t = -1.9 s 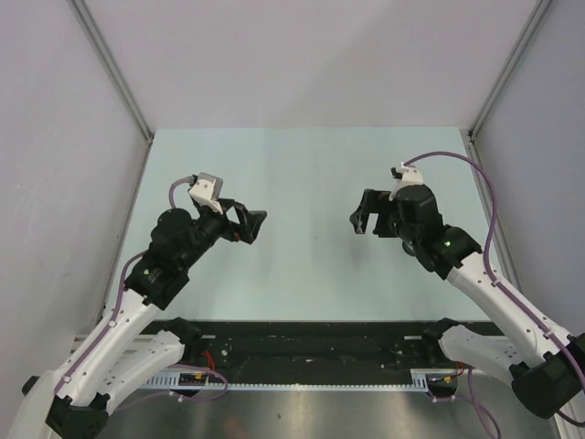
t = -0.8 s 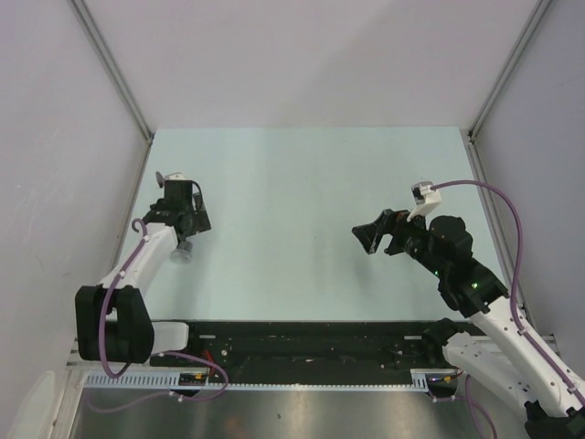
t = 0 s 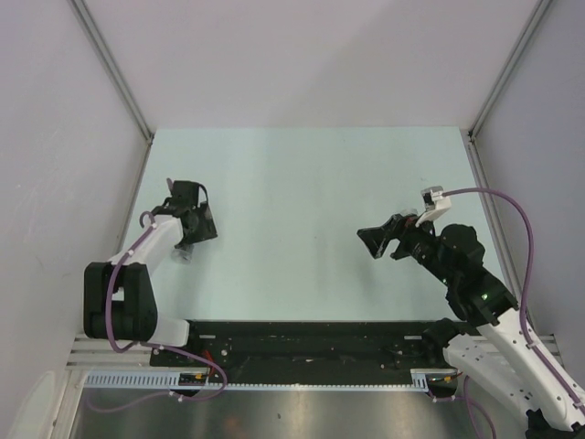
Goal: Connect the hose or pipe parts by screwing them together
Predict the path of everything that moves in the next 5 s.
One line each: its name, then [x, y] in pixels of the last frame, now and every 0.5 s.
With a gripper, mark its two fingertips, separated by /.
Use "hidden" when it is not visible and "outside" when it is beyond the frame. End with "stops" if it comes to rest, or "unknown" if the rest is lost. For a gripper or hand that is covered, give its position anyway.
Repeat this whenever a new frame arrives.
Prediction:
clear elbow pipe with grey nut: [185, 241] [182, 241] [191, 239] [251, 253] [293, 259] [295, 260] [284, 259] stops
robot's left gripper: [188, 243]/[210, 237] [163, 237]/[191, 228] [184, 245]/[197, 242] [252, 252]/[262, 251] [288, 267]/[297, 267] [291, 269]/[299, 267] [266, 258]/[285, 252] [265, 222]/[287, 223] [271, 245]/[290, 249] [273, 246]/[290, 249] [277, 245]/[291, 248]
robot's right gripper: [359, 230]/[385, 225] [363, 232]/[388, 226] [363, 235]/[388, 229] [351, 241]/[375, 238] [332, 264]/[355, 259] [332, 260]/[356, 255] [335, 257]/[359, 252] [339, 258]/[363, 253] [344, 257]/[369, 252] stops

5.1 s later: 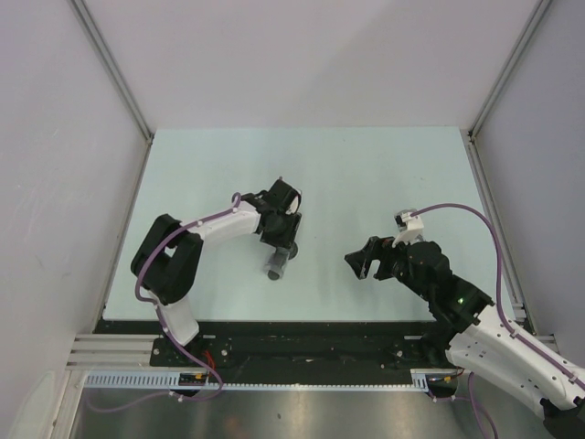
clear elbow pipe with grey nut: [281, 258] [274, 254] [263, 254] [262, 254] [263, 254] [267, 252] [279, 263] [285, 268] [286, 272] [287, 270] [283, 249]
robot's left gripper: [279, 245]/[292, 249] [272, 239]/[285, 241] [246, 243]/[266, 235] [212, 228]/[240, 219] [201, 236]/[231, 229] [227, 237]/[251, 238] [261, 234]/[273, 247] [278, 251]/[282, 271] [286, 260]/[287, 276] [290, 260]/[290, 275] [285, 240]/[292, 250]
robot's right gripper: [346, 256]/[372, 251] [343, 257]/[368, 252] [344, 256]/[369, 251] [296, 265]/[323, 257] [255, 264]/[281, 255] [272, 259]/[286, 246] [297, 275]/[299, 259] [305, 282]/[304, 264] [305, 284]/[303, 267] [306, 286]/[304, 270] [333, 218]/[356, 210]

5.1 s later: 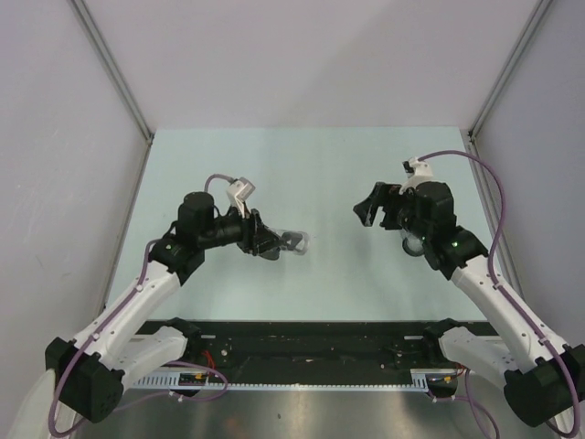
clear elbow pipe with grey nut: [282, 243] [279, 246] [278, 253] [279, 260] [279, 264] [280, 264] [280, 264] [279, 262] [275, 248] [270, 236] [257, 227]
robot's left gripper: [275, 233]/[284, 240] [276, 237]/[284, 243] [276, 247]/[283, 251] [278, 250]/[284, 254] [280, 254]/[287, 261] [281, 258]/[285, 262] [281, 258]/[286, 262] [282, 260]/[285, 263] [283, 251]/[288, 255] [258, 230]/[270, 236] [246, 226]/[259, 231]
robot's right gripper: [355, 208]/[382, 207] [302, 273]/[314, 245] [288, 271]/[302, 237] [288, 267]/[294, 248] [292, 271]/[297, 249] [294, 272]/[298, 249] [294, 272]/[298, 249] [295, 270]/[300, 248] [295, 272]/[306, 238] [372, 198]/[405, 192] [405, 219]/[432, 223]

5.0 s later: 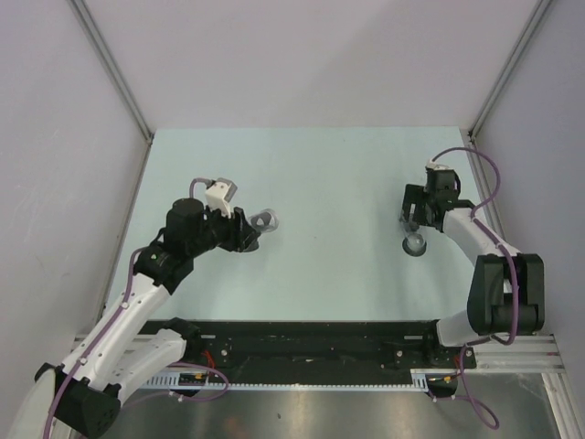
second clear elbow pipe with grey nut: [412, 232] [380, 238] [343, 248] [343, 248] [345, 247] [333, 254] [320, 260] stops
robot's right gripper: [406, 217]/[434, 221] [384, 228]/[399, 232] [336, 242]/[345, 251] [344, 237]/[358, 251] [359, 236]/[382, 239] [335, 257]/[351, 254] [309, 256]/[329, 245] [315, 270]/[323, 241] [316, 278]/[319, 253] [313, 280]/[315, 255] [312, 279]/[313, 255]

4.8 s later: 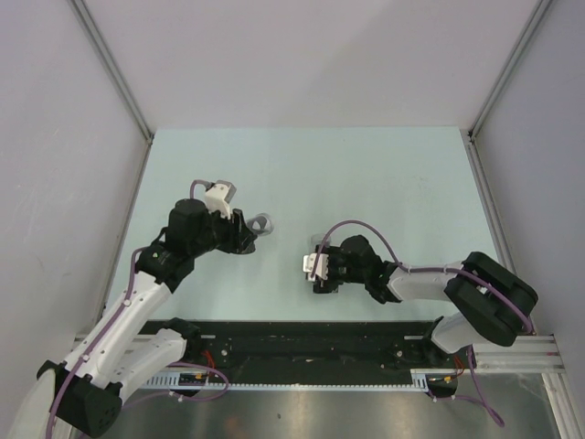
clear elbow pipe with grey nut: [253, 230] [256, 231] [268, 242] [275, 253] [279, 257] [282, 256] [281, 260] [282, 264] [283, 265] [285, 266] [288, 269]
second clear elbow pipe with grey nut: [320, 257] [320, 256] [304, 256] [304, 257] [306, 262] [306, 267] [307, 266] [306, 270] [306, 272] [307, 276] [310, 279]
robot's left gripper: [242, 230]/[255, 234] [244, 231]/[257, 235] [257, 239]/[267, 246] [266, 249]/[273, 258] [270, 253]/[276, 261] [275, 252]/[281, 258] [274, 257]/[281, 262] [275, 260]/[281, 265] [277, 262]/[283, 266] [279, 263]/[285, 268] [282, 262]/[286, 272]
robot's right gripper: [313, 280]/[314, 256] [311, 274]/[313, 254] [304, 255]/[308, 232] [306, 262]/[311, 238] [307, 266]/[312, 242] [307, 275]/[310, 250] [309, 271]/[312, 247] [307, 276]/[308, 252] [308, 278]/[309, 254] [310, 280]/[311, 256] [311, 283]/[311, 259]

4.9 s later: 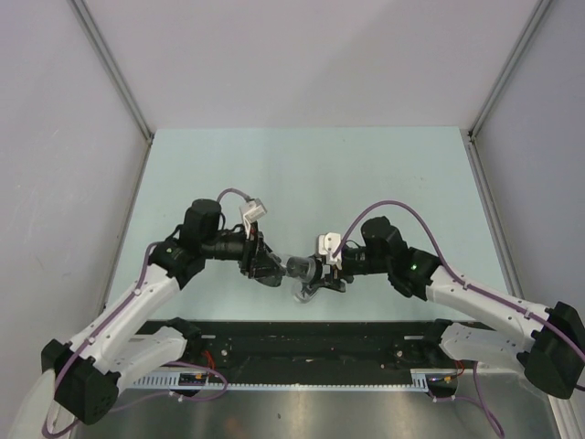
clear elbow pipe with grey nut: [287, 269] [294, 274] [296, 281] [296, 285] [296, 285] [296, 281] [295, 276] [296, 272] [296, 269] [297, 259] [297, 233]
second clear elbow pipe with grey nut: [310, 278] [314, 284] [316, 292] [317, 297] [318, 299] [319, 293] [321, 286] [325, 280] [327, 278] [327, 266] [326, 234]
robot's left gripper: [282, 262]/[286, 271] [289, 265]/[292, 278] [294, 272]/[294, 288] [296, 277]/[292, 295] [296, 277]/[291, 295] [297, 273]/[292, 291] [295, 267]/[291, 285] [295, 263]/[292, 281] [297, 263]/[295, 281] [295, 251]/[298, 267] [288, 229]/[297, 236]
robot's right gripper: [311, 282]/[312, 258] [316, 289]/[315, 265] [320, 297]/[318, 275] [320, 302]/[316, 281] [319, 301]/[315, 282] [321, 295]/[317, 279] [320, 290]/[318, 272] [322, 285]/[321, 259] [319, 275]/[317, 242] [319, 256]/[324, 218] [329, 261]/[338, 219]

